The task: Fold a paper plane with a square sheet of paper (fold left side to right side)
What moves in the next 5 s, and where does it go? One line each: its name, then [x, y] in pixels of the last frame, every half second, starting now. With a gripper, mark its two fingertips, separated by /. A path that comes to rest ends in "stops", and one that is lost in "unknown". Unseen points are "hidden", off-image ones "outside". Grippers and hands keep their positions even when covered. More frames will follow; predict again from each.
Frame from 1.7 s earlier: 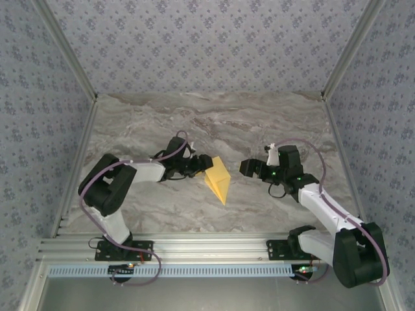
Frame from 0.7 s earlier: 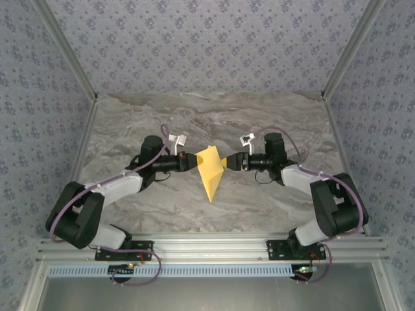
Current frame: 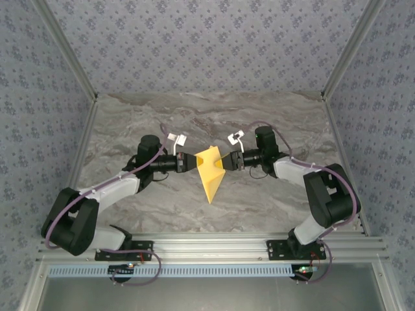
yellow folded paper: [211, 171] [214, 177] [217, 180] [217, 179] [216, 179] [216, 178] [216, 178] [216, 178] [216, 175] [221, 171] [223, 171]
robot's left gripper: [202, 161]/[202, 161] [202, 165]/[203, 165] [193, 164]/[202, 164] [203, 186]/[214, 192] [215, 188]/[226, 196] [211, 189]/[218, 195] [211, 191]/[217, 195] [214, 192]/[216, 194] [214, 188]/[216, 189] [216, 183]/[217, 183] [220, 185]/[221, 185]
robot's right gripper: [215, 165]/[216, 164] [216, 166]/[216, 166] [222, 174]/[222, 174] [224, 171]/[224, 171] [223, 170]/[223, 170] [223, 170]/[223, 170] [223, 172]/[223, 172] [223, 171]/[225, 172] [240, 152]/[251, 156] [229, 172]/[241, 173] [224, 172]/[234, 173]

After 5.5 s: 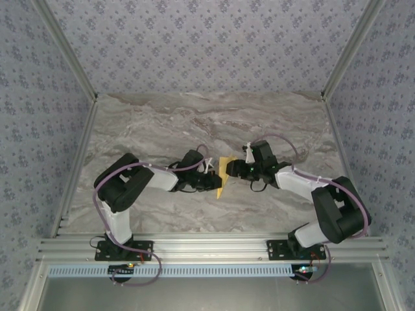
robot's left gripper: [222, 186]/[223, 186] [224, 185]/[224, 185] [224, 185]/[226, 185] [224, 185]/[228, 184] [213, 175]/[219, 173] [215, 170]/[220, 168] [218, 171]/[221, 169] [221, 169]/[221, 169] stops
robot's right gripper: [226, 170]/[236, 173] [225, 172]/[234, 175] [225, 172]/[233, 175] [225, 172]/[233, 175] [225, 172]/[233, 175] [225, 172]/[233, 175] [225, 172]/[233, 175] [228, 166]/[238, 171] [227, 152]/[239, 160] [222, 152]/[234, 160] [221, 153]/[233, 162]

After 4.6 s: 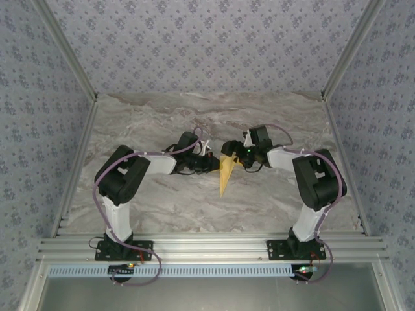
robot's left gripper: [222, 168]/[222, 168] [223, 167]/[223, 167] [222, 169]/[222, 169] [221, 171]/[222, 171] [221, 171]/[222, 171] [221, 171]/[222, 171] [222, 171]/[222, 171] [222, 171]/[222, 171] [221, 171]/[222, 171] [214, 166]/[217, 165] [228, 181]/[230, 180]
robot's right gripper: [221, 152]/[233, 160] [220, 154]/[233, 162] [220, 154]/[233, 162] [220, 154]/[233, 162] [220, 154]/[233, 162] [227, 152]/[234, 156] [224, 162]/[227, 163] [228, 164]/[231, 165] stops

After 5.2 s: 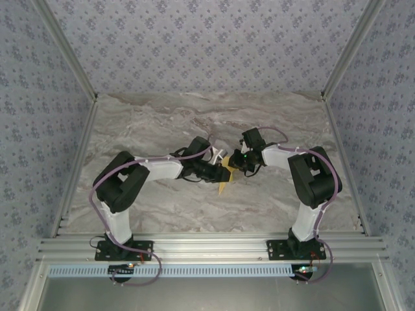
robot's left gripper: [229, 181]/[232, 180] [226, 185]/[229, 185] [224, 186]/[227, 186] stops
robot's right gripper: [230, 166]/[232, 167] [230, 166]/[232, 167] [230, 166]/[232, 167] [230, 166]/[232, 167] [233, 166]/[233, 166] [226, 171]/[226, 171] [226, 172]/[226, 172] [228, 171]/[228, 171] [233, 165]/[233, 165] [241, 154]/[241, 154] [242, 146]/[242, 146]

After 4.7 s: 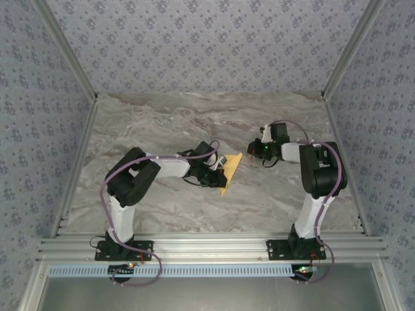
robot's left gripper: [226, 188]/[226, 188] [226, 188]/[226, 188] [226, 187]/[227, 187] [232, 181]/[233, 181] [229, 187]/[230, 187] [227, 190]/[228, 190] [224, 194]/[225, 194] [219, 201]/[220, 201] [225, 186]/[227, 186] [223, 191]/[225, 190] [222, 191]/[224, 191]
robot's right gripper: [247, 150]/[247, 150] [233, 159]/[233, 159] [230, 167]/[230, 167] [230, 167]/[230, 167] [230, 167]/[230, 167] [231, 167]/[231, 167] [231, 167]/[231, 167] [231, 168]/[231, 168] [230, 167]/[230, 167] [231, 163]/[231, 163] [227, 175]/[227, 175]

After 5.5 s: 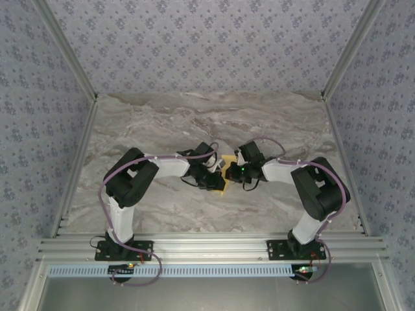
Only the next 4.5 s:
yellow folded paper: [227, 170] [228, 170] [227, 170] [227, 170] [225, 170] [219, 168] [213, 167] [217, 169] [224, 172] [231, 174]
robot's left gripper: [222, 191]/[223, 191] [222, 191]/[223, 191] [222, 190]/[226, 190] [200, 161]/[212, 161] [182, 163]/[197, 163] [181, 163]/[196, 162] [175, 160]/[191, 159] [173, 161]/[189, 160] stops
robot's right gripper: [227, 177]/[227, 177] [232, 171]/[232, 171] [241, 160]/[243, 161] [234, 162]/[246, 164] [221, 169]/[235, 168] [235, 170]/[235, 170] [221, 161]/[221, 161] [238, 173]/[245, 174] [230, 180]/[241, 179] [229, 184]/[238, 183]

